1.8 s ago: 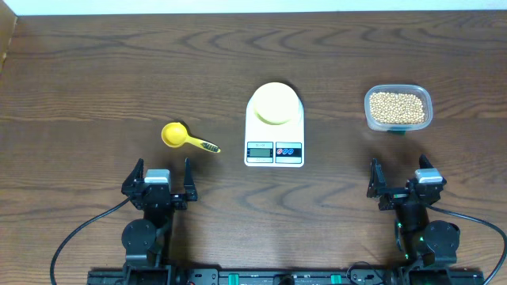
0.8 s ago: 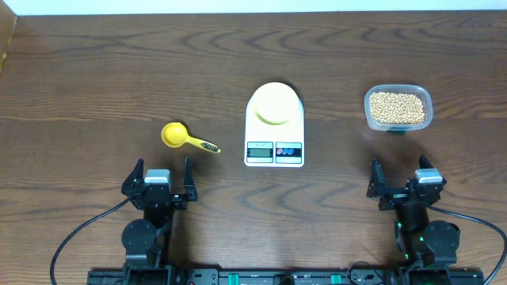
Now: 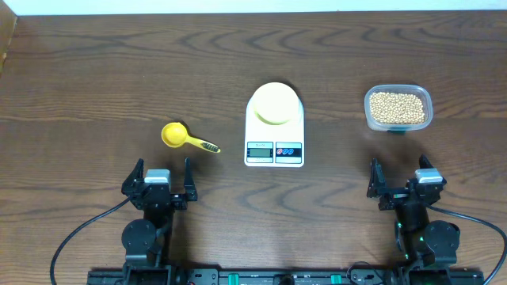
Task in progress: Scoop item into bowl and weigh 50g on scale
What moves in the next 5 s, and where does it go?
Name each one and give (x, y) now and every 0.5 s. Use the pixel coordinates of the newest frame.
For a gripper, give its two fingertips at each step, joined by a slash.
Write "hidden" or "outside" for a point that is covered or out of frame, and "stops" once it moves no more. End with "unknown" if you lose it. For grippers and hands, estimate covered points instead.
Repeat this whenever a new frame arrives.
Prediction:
robot's left gripper: (143, 160)/(186, 161) (143, 160)/(186, 161) (143, 160)/(186, 161) (143, 160)/(186, 161) (143, 160)/(186, 161) (143, 160)/(186, 161) (143, 160)/(186, 161) (137, 166)/(180, 162) (132, 150)/(175, 140) (146, 141)/(188, 130) (145, 148)/(181, 130)

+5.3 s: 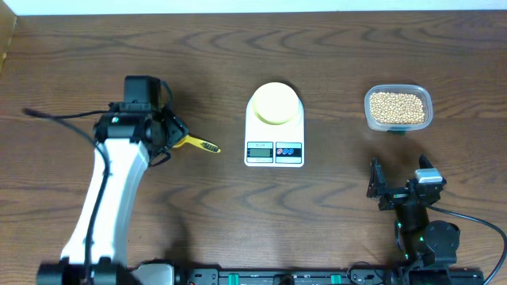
yellow measuring scoop: (185, 138) (185, 138) (185, 138) (182, 140) (177, 132) (188, 145) (191, 154) stops
robot's left gripper: (148, 150)/(175, 130) (160, 150)/(176, 133) (168, 146)/(174, 139) (166, 144)/(167, 144) (158, 132)/(159, 131) (171, 142)/(172, 141) (172, 155)/(173, 154) (169, 156)/(169, 155) stops
robot's right gripper: (375, 160)/(419, 157) (375, 160)/(419, 157) (375, 160)/(419, 157) (375, 160)/(419, 157) (375, 160)/(419, 157) (375, 160)/(419, 157) (375, 160)/(419, 157) (359, 165)/(383, 162) (345, 178)/(355, 175) (344, 176)/(356, 181) (332, 161)/(351, 171)

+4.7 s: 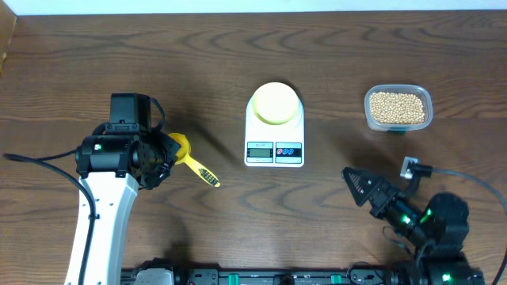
yellow measuring scoop: (188, 157) (188, 157) (188, 162) (188, 164) (196, 164) (212, 168) (227, 170) (233, 171) stops
robot's left gripper: (167, 159)/(168, 158) (168, 161)/(168, 160) (168, 166)/(168, 165) (168, 170)/(169, 169) (179, 171)/(179, 170) (193, 174)/(193, 173) (210, 177)/(211, 176) (216, 179)/(216, 178) stops
robot's right gripper: (344, 169)/(359, 178) (317, 166)/(336, 173) (293, 170)/(312, 173) (263, 172)/(284, 175) (237, 176)/(254, 175) (230, 182)/(245, 181) (234, 178)/(242, 181) (237, 177)/(241, 179) (239, 174)/(242, 176) stops

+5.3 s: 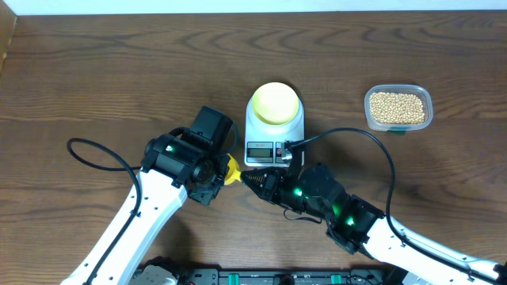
yellow measuring scoop: (237, 173) (238, 175) (236, 173) (235, 172) (235, 170) (236, 170) (236, 170) (236, 170) (236, 171) (239, 173) (246, 179)
robot's right gripper: (242, 175)/(242, 175) (243, 177)/(243, 177) (241, 173)/(241, 173) (240, 174)/(240, 174) (238, 174)/(240, 175) (238, 176)/(239, 176) (238, 176)/(239, 177) (239, 175)/(240, 176) (239, 175)/(240, 176) (239, 175)/(239, 175) (250, 184)/(250, 184)

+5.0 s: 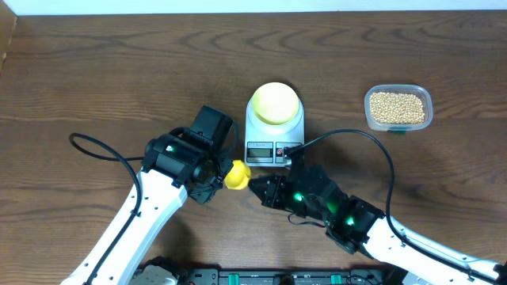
yellow measuring scoop: (246, 179) (290, 183) (345, 177) (366, 171) (381, 165) (388, 165) stops
robot's left gripper: (209, 185)/(221, 169) (199, 192)/(216, 169) (195, 194)/(216, 166) (205, 146)/(206, 145) (254, 147)/(255, 147) (277, 152)/(278, 151) (279, 151)/(280, 151) (279, 149)/(280, 149) (278, 149)/(280, 148) (276, 160)/(277, 160) (280, 145)/(281, 145)
robot's right gripper: (250, 184)/(250, 184) (302, 191)/(302, 191) (355, 181)/(355, 181) (363, 188)/(363, 188) (381, 175)/(381, 175) (387, 175)/(387, 175) stops

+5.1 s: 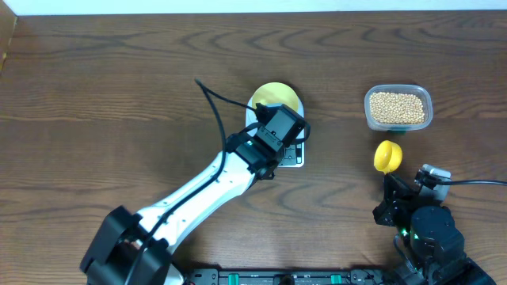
yellow measuring scoop: (389, 165) (399, 173) (417, 175) (412, 166) (412, 165) (412, 165) (412, 165) (411, 165) (409, 166) (408, 165) (407, 161)
robot's left gripper: (279, 147)/(281, 147) (264, 153)/(266, 153) (248, 136)/(249, 136) (268, 149)/(270, 149) (275, 145)/(276, 145) (276, 150)/(277, 150) (277, 151)/(278, 151) (277, 152)/(278, 151) (273, 156)/(274, 156) (239, 125)/(240, 125) (119, 86)/(120, 85)
robot's right gripper: (387, 176)/(387, 176) (398, 183)/(398, 183) (412, 181)/(412, 181) (406, 172)/(406, 172) (406, 170)/(406, 170) (406, 170)/(406, 170) (406, 171)/(406, 171) (406, 171)/(406, 171) (404, 172)/(404, 172) (403, 171)/(403, 171) (402, 166)/(402, 166)

